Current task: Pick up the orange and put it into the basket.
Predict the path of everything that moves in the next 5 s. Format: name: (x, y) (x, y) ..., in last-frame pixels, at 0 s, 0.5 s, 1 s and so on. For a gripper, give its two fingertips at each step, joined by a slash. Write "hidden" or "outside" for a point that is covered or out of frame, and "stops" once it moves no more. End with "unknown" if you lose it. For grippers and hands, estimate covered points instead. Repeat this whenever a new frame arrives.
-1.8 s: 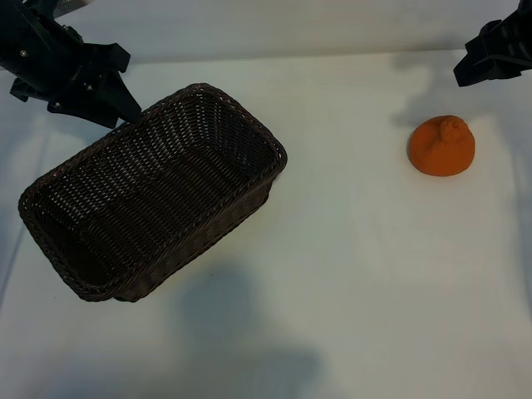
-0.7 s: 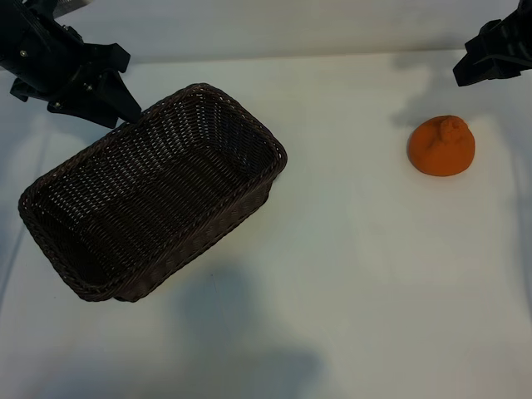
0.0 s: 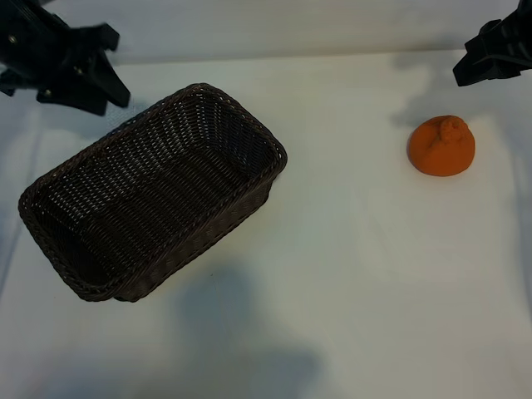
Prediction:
dark brown wicker basket: (153, 192) (153, 192) (153, 192) (153, 192) (153, 192) (153, 192) (153, 192) (153, 192) (154, 191) (161, 188) (167, 185)
robot's left gripper: (105, 109)/(128, 101) (49, 59)/(74, 47) outside/(9, 29) outside outside outside outside outside/(7, 233) outside/(7, 222) outside/(10, 214) (12, 252)/(42, 227)

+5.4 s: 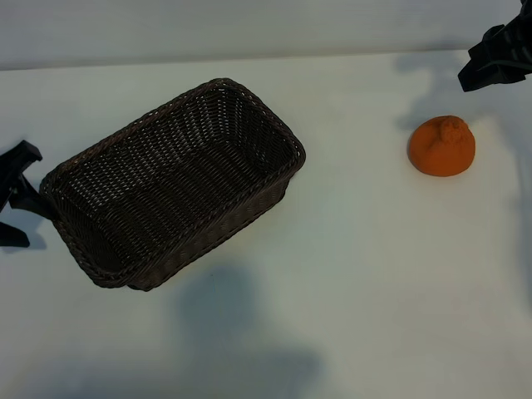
dark brown wicker basket: (172, 183) (172, 183) (174, 183) (177, 184) (178, 150) (159, 103) (208, 115) (251, 125) (269, 136) (275, 151) (281, 166)
robot's left gripper: (22, 244)/(51, 218) (44, 224)/(71, 200) (64, 238)/(90, 215) (79, 233)/(87, 226) (77, 196)/(85, 189) (34, 115)/(44, 109) (101, 139)/(111, 136) (163, 126)/(173, 123) (178, 143)/(188, 141) (187, 160)/(196, 159) (190, 170)/(199, 168)

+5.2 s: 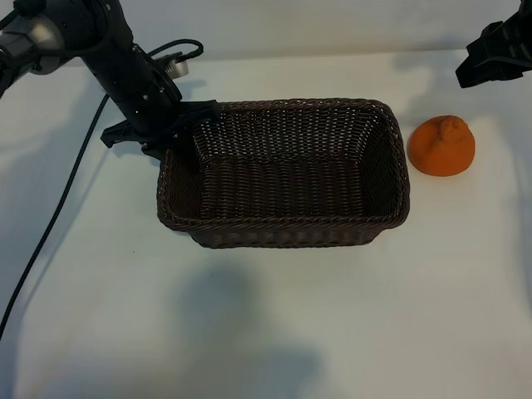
robot's left gripper: (190, 170)/(199, 168) (187, 171)/(210, 166) (174, 150)/(203, 142) (156, 103)/(187, 95) (130, 135)/(162, 132) (129, 176)/(160, 172) (123, 167)/(151, 159) (123, 156)/(151, 149) (124, 138)/(152, 130) stops
robot's right gripper: (462, 79)/(488, 73) (462, 79)/(488, 73) (462, 79)/(487, 73) (461, 78)/(487, 73) (460, 77)/(486, 72) (457, 76)/(482, 71) (457, 76)/(482, 72) (457, 76)/(482, 72) (457, 76)/(482, 71) (457, 72)/(483, 67) (456, 101)/(483, 99)

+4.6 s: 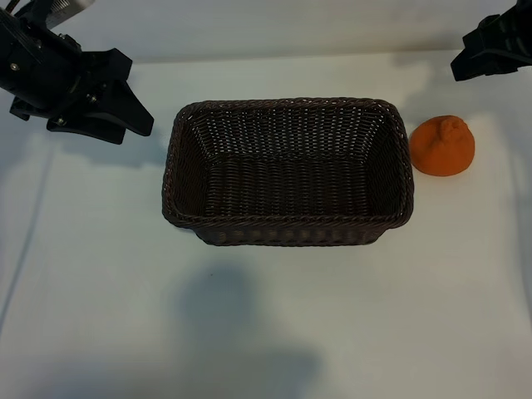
orange with knobby top: (441, 146) (441, 146) (441, 146) (441, 147) (442, 145) (443, 137) (464, 76) (452, 50) (383, 72) (329, 103) (304, 123)
robot's right gripper: (457, 72)/(483, 67) (454, 106)/(482, 104) (450, 122)/(479, 120) (447, 127)/(476, 124) (438, 148)/(465, 147) (448, 141)/(453, 141) (474, 70)/(479, 69) (464, 40)/(470, 39) (386, 66)/(391, 64) (331, 97)/(335, 94) (300, 116)/(305, 113)

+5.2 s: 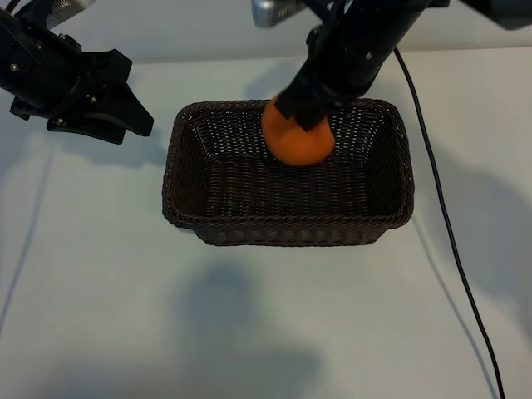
orange with knobby top: (298, 130) (307, 159) (311, 175) (313, 181) (318, 189) stops
robot's right gripper: (302, 125)/(307, 122) (310, 156)/(314, 153) (311, 170)/(315, 168) (310, 178)/(323, 170) (298, 169)/(323, 155) (318, 110)/(345, 94) (391, 88)/(416, 77) (452, 60)/(474, 55) (459, 67)/(479, 62) (458, 91)/(477, 85) (458, 90)/(477, 85)

